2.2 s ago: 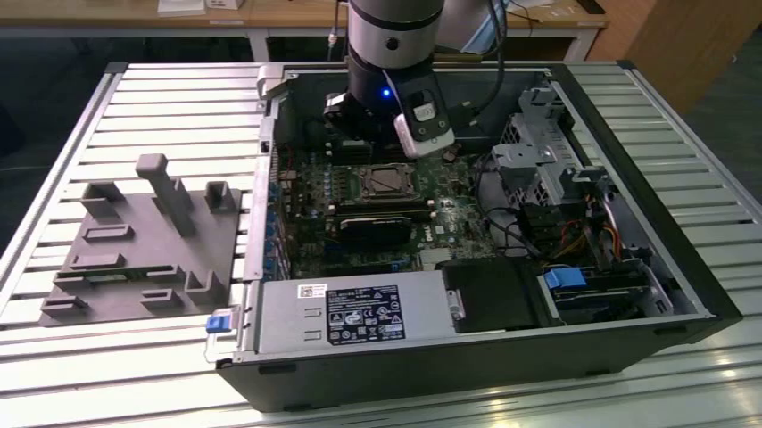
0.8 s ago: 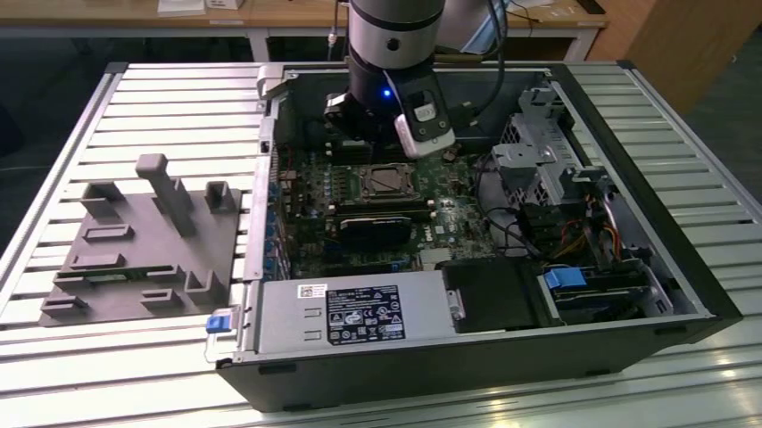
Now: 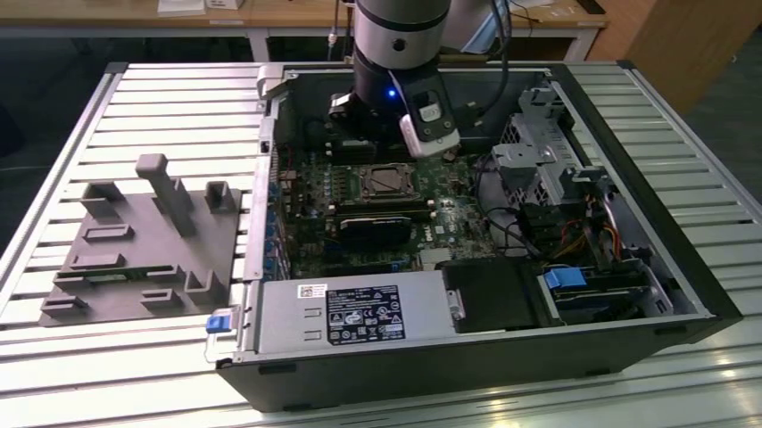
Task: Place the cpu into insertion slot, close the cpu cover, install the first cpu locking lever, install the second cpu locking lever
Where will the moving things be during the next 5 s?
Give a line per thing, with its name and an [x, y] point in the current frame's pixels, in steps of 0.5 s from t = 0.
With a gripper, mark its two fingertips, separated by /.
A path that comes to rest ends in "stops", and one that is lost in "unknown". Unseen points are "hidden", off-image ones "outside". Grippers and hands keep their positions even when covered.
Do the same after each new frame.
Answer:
metal cpu locking lever: [373, 156] [374, 157] [375, 158] [375, 160] [375, 163] [375, 165] [375, 166] [374, 167] stops
gripper: [381, 163]/[380, 163] [385, 163]/[385, 163] [385, 166]/[385, 166] [386, 168]/[386, 168] [387, 174]/[386, 174] [386, 177]/[386, 177] [386, 176]/[385, 176] [385, 179]/[385, 179] [385, 180]/[385, 180] stops

